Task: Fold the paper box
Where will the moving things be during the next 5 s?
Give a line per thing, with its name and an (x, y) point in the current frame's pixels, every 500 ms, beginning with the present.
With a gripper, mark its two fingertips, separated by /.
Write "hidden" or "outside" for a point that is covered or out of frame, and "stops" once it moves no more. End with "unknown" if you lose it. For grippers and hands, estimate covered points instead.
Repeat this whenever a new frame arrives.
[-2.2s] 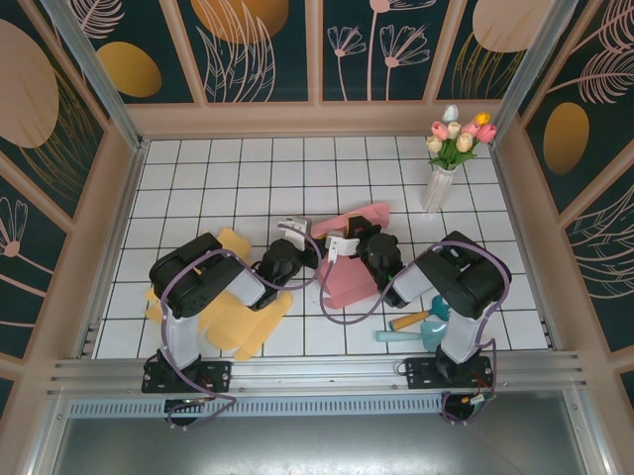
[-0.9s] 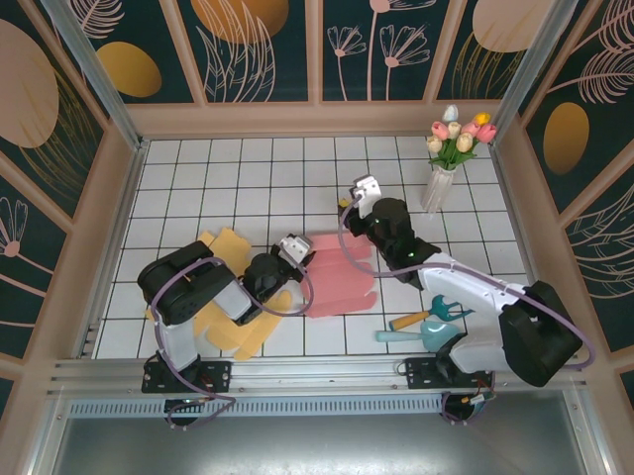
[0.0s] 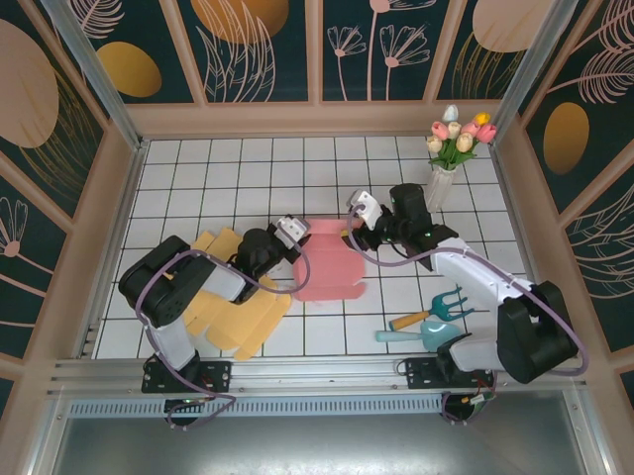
pink paper box: (330, 260) (333, 261) (336, 254) (339, 250) (340, 249) (341, 248) (343, 248) (344, 248) (349, 248) stops
robot's left gripper: (305, 222)/(309, 227) (312, 224)/(316, 228) (309, 217)/(314, 221) (309, 216)/(314, 219) (309, 216)/(314, 219) (310, 215)/(314, 218) (307, 214)/(321, 222) (302, 226)/(314, 233) (308, 230)/(320, 238) (314, 228)/(325, 234) (314, 237)/(330, 250)
robot's right gripper: (342, 233)/(353, 215) (351, 234)/(355, 214) (353, 245)/(355, 226) (352, 227)/(355, 212) (351, 226)/(354, 212) (358, 214)/(358, 213) (360, 213)/(361, 212) stops

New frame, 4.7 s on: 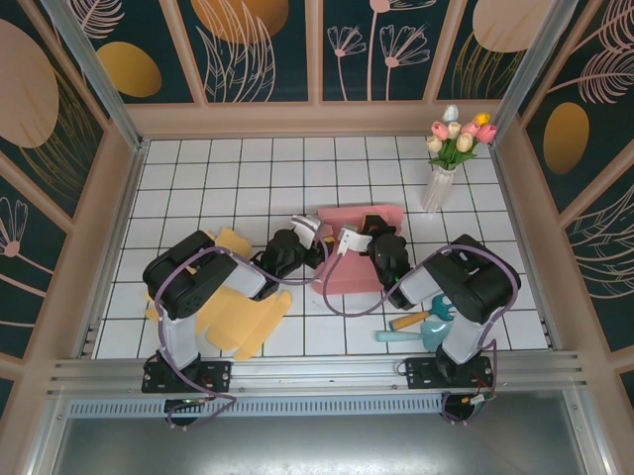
pink paper box: (355, 248) (350, 250) (348, 251) (348, 251) (347, 251) (344, 249) (340, 248) (337, 247) stops
robot's left gripper: (316, 230)/(331, 239) (312, 240)/(328, 253) (294, 235)/(307, 243) (302, 233)/(314, 240) (307, 228)/(318, 234) (308, 224)/(318, 228) (309, 219)/(312, 220) (304, 218)/(305, 218) (292, 217)/(308, 220) (302, 217)/(307, 218) (294, 218)/(307, 220)

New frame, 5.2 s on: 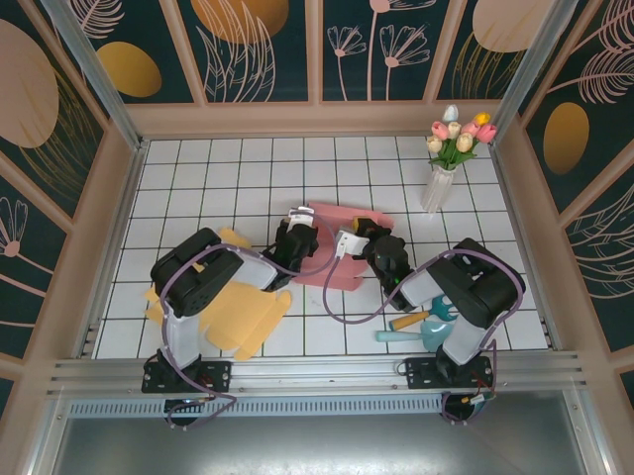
robot's left gripper: (292, 222)/(308, 225) (295, 218)/(312, 223) (305, 210)/(305, 210) (298, 212)/(299, 212) stops
robot's right gripper: (357, 218)/(357, 218) (357, 218)/(357, 218) (355, 219)/(356, 219) (354, 223)/(361, 213) (360, 190)/(376, 184) (345, 205)/(361, 207) (337, 209)/(350, 212) (351, 219)/(364, 221) (362, 228)/(375, 231) (351, 226)/(362, 227) (330, 227)/(341, 227)

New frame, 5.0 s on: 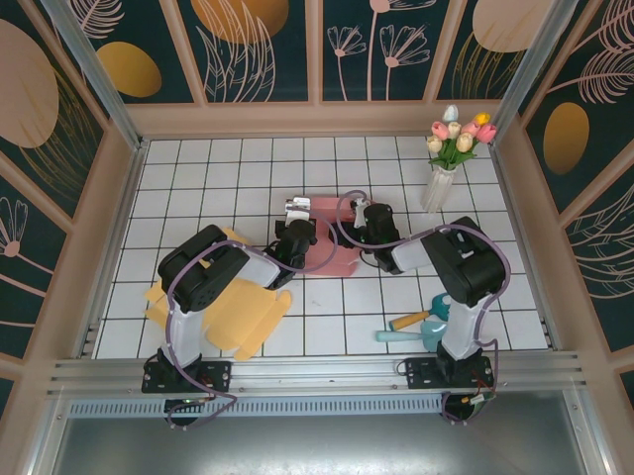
robot's right gripper: (330, 227)/(341, 227) (340, 226)/(354, 222) (391, 174)/(410, 170) (385, 216)/(400, 207) (372, 223)/(384, 213) (365, 216)/(375, 206) (360, 218)/(369, 210) (353, 224)/(360, 216) (356, 227)/(364, 217) (385, 210)/(396, 196) (388, 218)/(396, 203)

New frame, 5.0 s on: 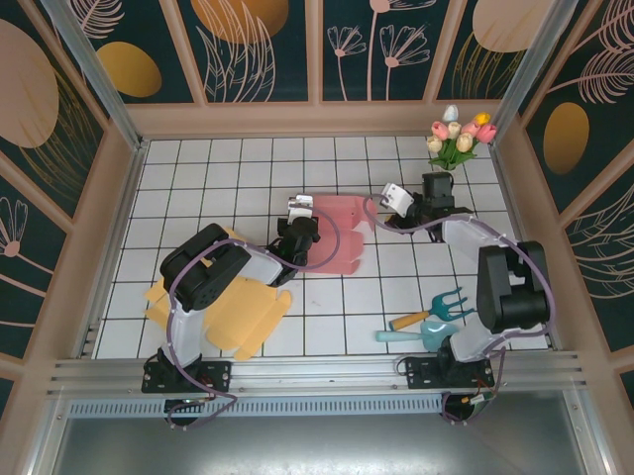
robot's left gripper: (299, 207)/(300, 207) (299, 207)/(300, 207) (299, 207)/(300, 207) (299, 207)/(299, 207) (297, 205)/(298, 205) (299, 204)/(299, 204) (306, 202)/(307, 202) stops
robot's right gripper: (388, 218)/(396, 203) (376, 214)/(383, 199) (363, 214)/(369, 199) (353, 218)/(358, 203) (346, 214)/(354, 201) (346, 202)/(357, 195) (360, 199)/(370, 197) (358, 206)/(371, 205) (358, 207)/(371, 206) (368, 208)/(377, 208) (356, 216)/(369, 215)

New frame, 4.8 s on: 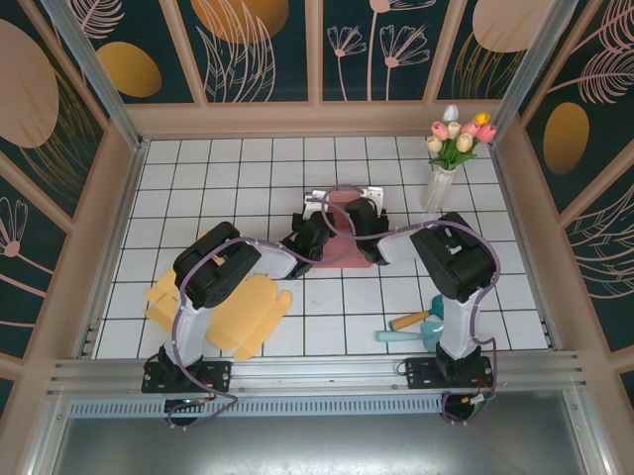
pink paper box: (343, 229) (341, 229) (336, 231) (308, 232) (287, 234) (293, 242) (296, 247) (296, 244) (296, 243) (299, 245) (305, 238)
robot's left gripper: (311, 203)/(312, 203) (307, 202)/(308, 202) (309, 195)/(310, 195) (308, 176)/(308, 177) (330, 229)/(329, 230) (334, 249)/(326, 253) (358, 231)/(352, 238) (292, 212)/(302, 216) (242, 235)/(261, 233) (249, 242)/(266, 242) (262, 241)/(264, 241)
robot's right gripper: (364, 209)/(376, 210) (359, 218)/(374, 217) (385, 199)/(404, 199) (420, 215)/(440, 215) (428, 217)/(450, 218) (434, 217)/(456, 220) (435, 216)/(458, 220) (395, 219)/(420, 218) (359, 216)/(376, 204) (355, 224)/(366, 209) (342, 221)/(351, 204)

